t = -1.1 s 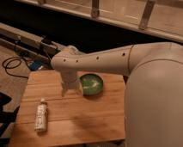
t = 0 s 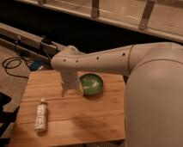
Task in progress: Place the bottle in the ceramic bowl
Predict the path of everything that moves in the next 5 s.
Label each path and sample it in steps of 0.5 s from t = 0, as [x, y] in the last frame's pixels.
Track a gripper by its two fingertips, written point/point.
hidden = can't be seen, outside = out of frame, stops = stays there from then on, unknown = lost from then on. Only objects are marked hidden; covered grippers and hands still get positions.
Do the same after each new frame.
robot's right gripper: [64, 96]/[82, 94] [64, 96]/[82, 94] [64, 96]/[82, 94] [58, 91]/[76, 90] [49, 92]/[67, 88] [47, 94]/[64, 89] [45, 104]/[63, 98] [41, 112]/[59, 107] [41, 113]/[58, 107] [32, 120]/[50, 112] [33, 122]/[50, 114]

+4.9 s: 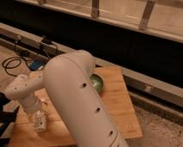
white labeled plastic bottle: [41, 116] [40, 116] [41, 114] [38, 105] [46, 88] [59, 75] [60, 73] [66, 69] [80, 71] [88, 75] [87, 71]
robot's right gripper: [32, 122]/[49, 114] [37, 122]/[48, 116] [44, 117]/[45, 116] [41, 106]/[43, 106] [49, 88]/[50, 88] [62, 73]/[63, 73] [61, 73]/[62, 73] [67, 67]/[68, 67] [82, 69]/[84, 69] [89, 73]/[90, 73] [87, 72]/[88, 72]

